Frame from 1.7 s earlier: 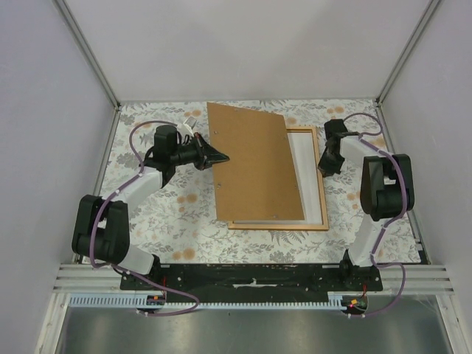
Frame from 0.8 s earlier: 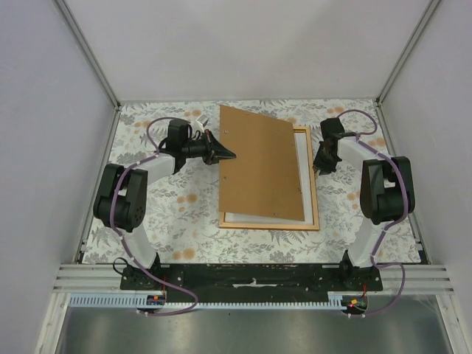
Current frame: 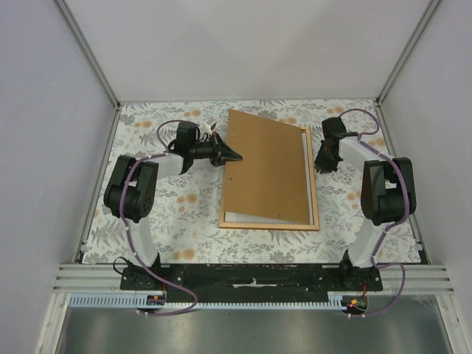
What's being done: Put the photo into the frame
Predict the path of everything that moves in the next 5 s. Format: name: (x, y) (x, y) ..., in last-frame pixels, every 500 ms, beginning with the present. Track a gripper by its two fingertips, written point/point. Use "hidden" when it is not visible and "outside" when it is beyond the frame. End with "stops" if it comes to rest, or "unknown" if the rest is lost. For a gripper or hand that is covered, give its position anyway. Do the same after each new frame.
robot's left gripper: (242, 159)/(242, 159) (244, 160)/(244, 160) (246, 161)/(246, 161) (247, 163)/(247, 162) (244, 169)/(247, 165) (240, 169)/(246, 163) (237, 171)/(245, 166) (236, 173)/(247, 169) (234, 172)/(246, 170) stops

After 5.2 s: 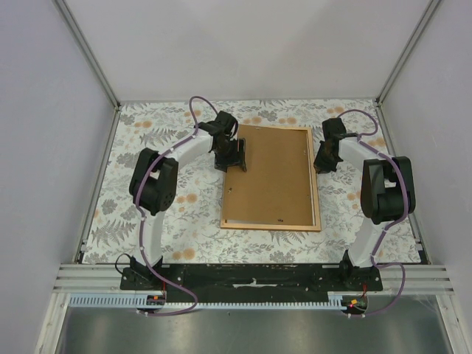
brown backing board: (269, 176) (269, 176) (269, 176) (269, 176) (271, 177) (273, 178) (269, 179) (259, 183) (255, 185) stops
wooden picture frame: (270, 178) (270, 178) (270, 178) (270, 178) (272, 178) (273, 178) (269, 179) (259, 183) (255, 185) stops
robot's left gripper: (230, 172)/(245, 171) (229, 172)/(244, 170) (226, 168)/(242, 166) (227, 169)/(243, 167) (229, 173)/(245, 171) (233, 175)/(249, 174) (237, 179)/(253, 178) (230, 183)/(247, 182) (224, 190)/(241, 189) (203, 180)/(219, 178) (195, 201)/(208, 197)
robot's right gripper: (318, 172)/(319, 172) (318, 172)/(319, 173) (318, 172)/(319, 173) (318, 172)/(319, 173) (318, 172)/(319, 173) (319, 172)/(320, 172) (318, 174)/(319, 174) (306, 179)/(307, 179) (300, 180)/(312, 183) (294, 203)/(308, 204) (294, 207)/(308, 207)

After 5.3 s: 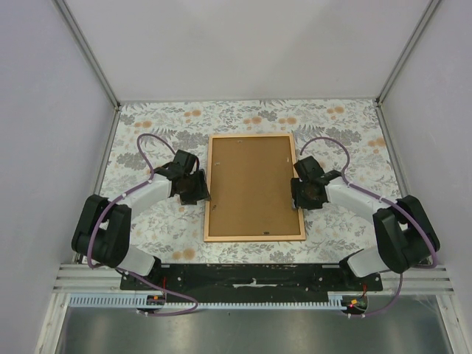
robot's left gripper: (197, 202)/(210, 199) (198, 202)/(211, 199) (198, 202)/(211, 199) (199, 202)/(211, 199) (198, 204)/(213, 200) (200, 203)/(216, 200) (202, 200)/(213, 199) (203, 199)/(209, 198) (203, 199)/(207, 198) (201, 201)/(205, 200) (198, 171)/(211, 168)
robot's right gripper: (294, 208)/(307, 208) (295, 207)/(302, 207) (297, 206)/(301, 206) (297, 204)/(300, 205) stops

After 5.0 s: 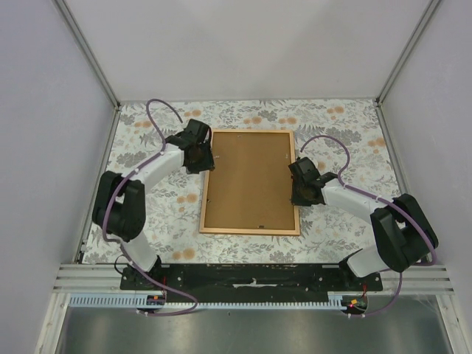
robot's left gripper: (198, 172)/(211, 169) (195, 165)/(207, 156) (202, 160)/(215, 151) (203, 163)/(216, 154) (206, 163)/(217, 156) (207, 163)/(215, 158) (203, 163)/(215, 158) (205, 164)/(219, 160) (207, 163)/(214, 162) stops

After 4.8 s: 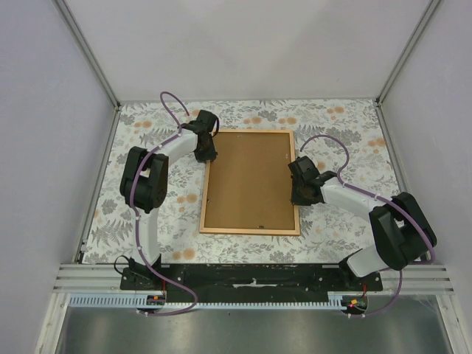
robot's left gripper: (207, 163)/(211, 162) (206, 163)/(210, 162) (207, 163)/(210, 162) (208, 162)/(212, 160) (199, 171)/(211, 168) (196, 195)/(207, 190) (201, 218)/(212, 212) (205, 219)/(215, 213) (200, 205)/(212, 198) (189, 187)/(200, 182) (192, 186)/(202, 182)
robot's right gripper: (294, 203)/(297, 203) (294, 203)/(297, 203) (293, 203)/(296, 203) (293, 202)/(296, 203) (292, 201)/(295, 201) (290, 200)/(295, 201) (287, 197)/(292, 198) (285, 198)/(292, 199) (286, 163)/(305, 168) (282, 152)/(298, 157) (281, 151)/(295, 155)

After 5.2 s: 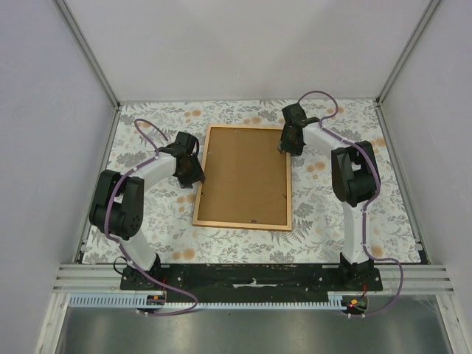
brown backing board: (245, 176) (245, 176) (245, 177) (246, 178) (248, 179) (248, 177) (250, 175) (260, 175) (261, 188) (260, 190) (258, 190)
wooden picture frame: (245, 177) (245, 177) (245, 178) (246, 179) (248, 180) (248, 177) (250, 175) (260, 175) (261, 188) (260, 190) (258, 190)
robot's left gripper: (192, 186)/(202, 182) (193, 187)/(202, 183) (189, 192)/(200, 185) (199, 227)/(209, 217) (205, 223)/(214, 214) (198, 215)/(201, 211) (190, 184)/(193, 183) (200, 173)/(202, 173) (200, 173)/(203, 173) (198, 176)/(201, 176) (196, 176)/(199, 176)
robot's right gripper: (283, 152)/(292, 154) (287, 153)/(290, 153) (288, 153)/(291, 154) (292, 161)/(295, 162) (293, 164)/(296, 166) (292, 171)/(295, 173) (284, 196)/(297, 203) (297, 148)/(319, 153) (301, 161)/(320, 164) (303, 170)/(318, 173) (308, 174)/(315, 175)

